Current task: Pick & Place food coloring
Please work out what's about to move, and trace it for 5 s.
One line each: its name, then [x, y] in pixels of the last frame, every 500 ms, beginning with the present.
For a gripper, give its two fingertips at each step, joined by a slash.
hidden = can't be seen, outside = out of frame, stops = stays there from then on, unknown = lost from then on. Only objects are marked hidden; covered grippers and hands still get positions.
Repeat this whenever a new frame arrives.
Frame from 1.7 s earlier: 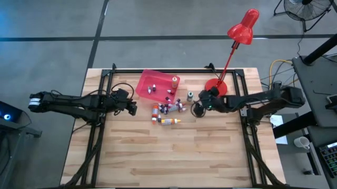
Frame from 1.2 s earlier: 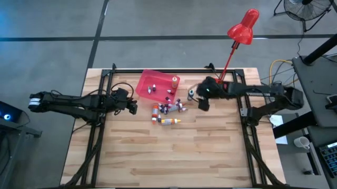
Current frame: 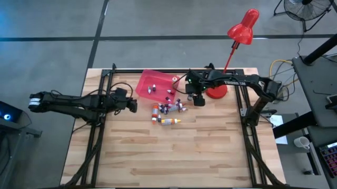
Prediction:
robot's right gripper: [193, 98]/[192, 91] [190, 95]/[190, 89] [190, 97]/[190, 91] [192, 97]/[191, 92] [191, 96]/[191, 93] [190, 95]/[189, 91] [188, 90]/[188, 87] [170, 71]/[171, 68] [170, 78]/[172, 76] stops

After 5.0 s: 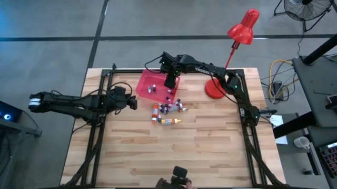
small gray-labeled coloring bottle: [150, 90] [150, 90] [150, 90] [150, 90] [151, 91] [154, 94] [154, 95] [154, 95] [154, 93] [153, 92] [153, 90]
small dark coloring bottle: [171, 92] [171, 92] [171, 92] [171, 92] [172, 91] [175, 92] [175, 92] [175, 92] [175, 89] [175, 86] [174, 84]
small dark coloring bottle: [168, 99] [168, 99] [168, 99] [168, 99] [171, 99] [175, 99] [175, 99] [175, 99] [175, 97] [175, 94] [174, 92]
robot's left gripper: [132, 94]/[135, 96] [132, 94]/[135, 96] [125, 87]/[128, 86] [130, 83]/[133, 82] [136, 90]/[139, 89] [139, 93]/[142, 92] [136, 95]/[139, 95] [135, 96]/[138, 96] stops
robot's right gripper: [170, 78]/[171, 75] [169, 78]/[171, 72] [169, 71]/[172, 65] [175, 66]/[179, 62] [177, 65]/[182, 62] [176, 68]/[181, 64] [185, 76]/[189, 71] [188, 101]/[191, 96] [182, 101]/[186, 97] [178, 96]/[183, 93] [185, 110]/[186, 105]

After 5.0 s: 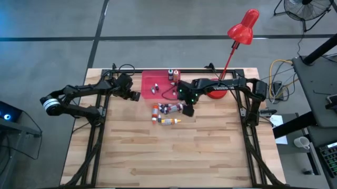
large purple coloring bottle: [175, 109] [175, 109] [175, 109] [176, 109] [179, 108] [183, 107] [188, 106] [198, 114] [211, 125] [223, 135] [224, 137]
small white-capped coloring bottle: [183, 110] [183, 110] [183, 111] [182, 115] [181, 118] stops
robot's right gripper: [185, 110]/[186, 105] [182, 107]/[181, 101] [181, 107]/[180, 103] [183, 111]/[183, 107] [181, 111]/[180, 107] [181, 111]/[180, 107] [190, 111]/[190, 109] [210, 118]/[212, 116] [220, 136]/[223, 134] [225, 140]/[229, 138] [223, 140]/[227, 138]

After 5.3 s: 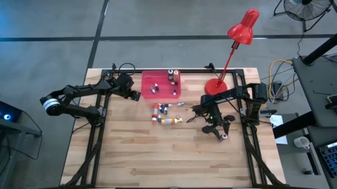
robot's right gripper: [220, 140]/[226, 137] [216, 138]/[223, 134] [215, 131]/[221, 126] [218, 130]/[218, 122] [224, 134]/[222, 126] [223, 136]/[221, 128] [224, 138]/[222, 129] [223, 138]/[222, 131] [223, 137]/[222, 131] [223, 136]/[222, 132] [208, 110]/[209, 107]

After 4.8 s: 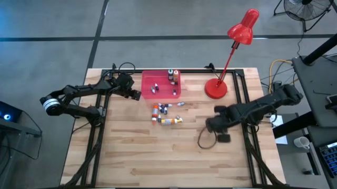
robot's left gripper: [136, 95]/[139, 96] [136, 95]/[139, 96] [131, 99]/[134, 100] [129, 102]/[132, 103] [130, 101]/[134, 101] [131, 100]/[134, 101] [131, 101]/[134, 101] [137, 102]/[140, 103] [144, 110]/[147, 110] [153, 118]/[157, 118] [153, 120]/[157, 120]
robot's right gripper: [217, 129]/[217, 125] [196, 91]/[198, 89] [177, 81]/[178, 79] [172, 89]/[173, 86] [174, 93]/[176, 91] [175, 94]/[177, 90] [175, 91]/[178, 87] [181, 88]/[184, 83] [200, 91]/[203, 87] [205, 94]/[207, 89] [206, 93]/[208, 88]

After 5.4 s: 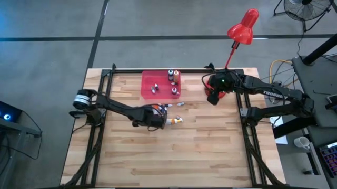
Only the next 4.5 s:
large red coloring bottle: [155, 114] [156, 114] [157, 114] [145, 133] [132, 151] [127, 153] [124, 154] [128, 153] stops
robot's left gripper: [152, 120]/[156, 120] [153, 119]/[157, 119] [154, 120]/[157, 120] [146, 136]/[149, 137] [127, 155]/[130, 156] [120, 156]/[123, 158] [121, 155]/[125, 157] [124, 152]/[130, 155] [129, 145]/[135, 148] [133, 146]/[139, 149]

